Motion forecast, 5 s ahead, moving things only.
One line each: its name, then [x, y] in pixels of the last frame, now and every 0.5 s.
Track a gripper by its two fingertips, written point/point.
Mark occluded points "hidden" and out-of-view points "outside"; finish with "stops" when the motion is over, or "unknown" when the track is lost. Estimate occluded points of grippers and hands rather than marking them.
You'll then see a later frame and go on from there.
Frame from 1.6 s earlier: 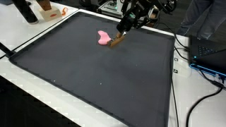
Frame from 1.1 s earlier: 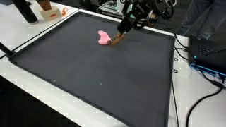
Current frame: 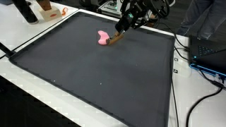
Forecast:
wooden hand roller: [115, 37] [114, 37] [113, 36] [109, 33] [102, 30] [95, 24] [93, 13] [94, 15] [96, 18] [99, 25] [99, 28]
gripper: [125, 30]/[119, 23] [123, 30]/[118, 23] [119, 29]/[114, 22] [111, 27]/[108, 20] [100, 22]/[98, 16] [88, 6]/[88, 1] outside outside outside [95, 11]/[92, 7] [96, 17]/[92, 14]

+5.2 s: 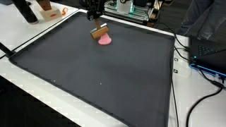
wooden hand roller: [99, 29] [100, 32] [101, 34] [102, 35] [102, 36] [103, 36] [104, 37] [106, 38] [109, 38] [108, 31] [107, 16]
gripper: [97, 18]/[93, 15] [98, 21]/[93, 18] [99, 22]/[94, 20] [99, 24]/[95, 21] [100, 24]/[95, 22] [101, 25]/[96, 22] [102, 25]/[97, 23] [103, 26]/[99, 24] [109, 27]/[104, 25] [107, 15]/[102, 14] outside

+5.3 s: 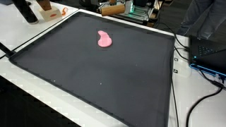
wooden hand roller: [113, 6] [114, 5] [108, 9] [96, 14] [90, 23] [89, 28] [89, 30] [90, 31] [90, 31] [91, 31] [94, 27]
gripper: outside outside outside outside [74, 8]/[81, 4] [72, 15]/[80, 10] [73, 18]/[80, 13] [74, 20]/[81, 15] [74, 20]/[81, 15] [74, 18]/[81, 12] [74, 9]/[83, 3]

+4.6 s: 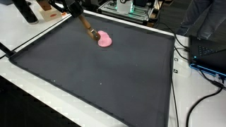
wooden hand roller: [91, 31] [94, 26] [98, 22] [99, 20] [101, 20] [109, 26] [112, 32] [113, 36] [115, 38] stops
gripper: [74, 17]/[81, 11] [75, 6]/[83, 1] outside outside outside [110, 11]/[110, 3] [118, 23]/[115, 14] [122, 29]/[117, 20] [124, 33]/[119, 24] stops

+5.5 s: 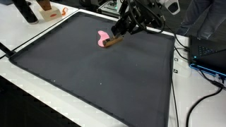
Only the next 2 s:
wooden hand roller: [113, 40] [113, 39] [112, 37] [109, 30] [107, 24]
gripper: [122, 34]/[117, 25] [119, 32]/[114, 24] [114, 27]/[110, 19] [106, 16]/[104, 10] [100, 6]/[100, 0]

